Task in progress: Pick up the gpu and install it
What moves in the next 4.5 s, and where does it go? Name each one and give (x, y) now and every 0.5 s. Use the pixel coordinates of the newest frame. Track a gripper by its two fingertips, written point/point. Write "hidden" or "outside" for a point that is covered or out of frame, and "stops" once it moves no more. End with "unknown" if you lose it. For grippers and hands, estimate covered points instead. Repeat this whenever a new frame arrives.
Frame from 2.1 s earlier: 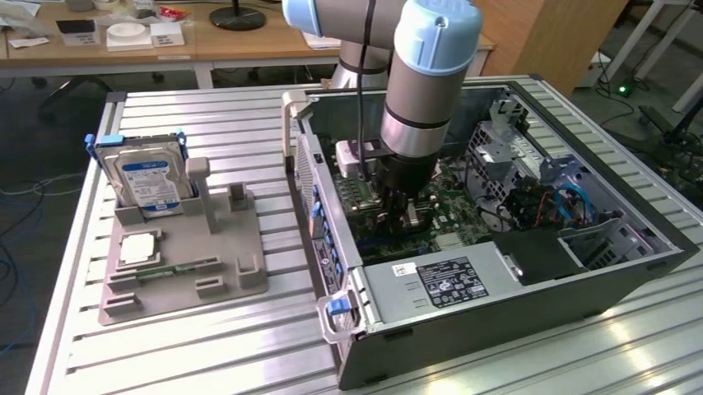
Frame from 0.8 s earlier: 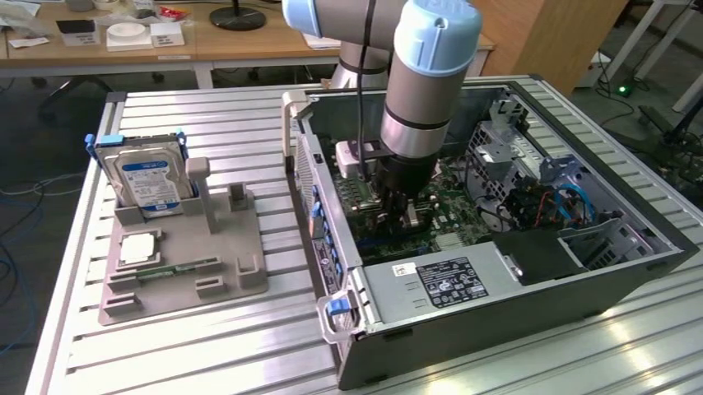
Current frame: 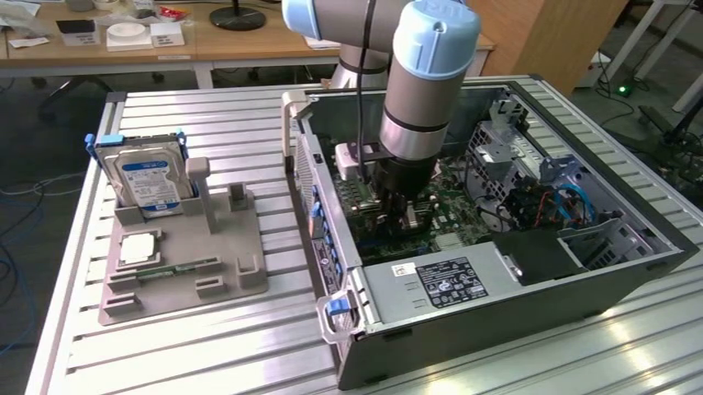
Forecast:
gripper: (384, 231)/(388, 240) (384, 231)/(388, 240) (384, 231)/(388, 240) (383, 229)/(388, 242) (386, 223)/(391, 236) (388, 215)/(394, 228) (391, 206)/(397, 219) (392, 203)/(398, 216) (394, 207)/(396, 212) (395, 209)/(395, 209)

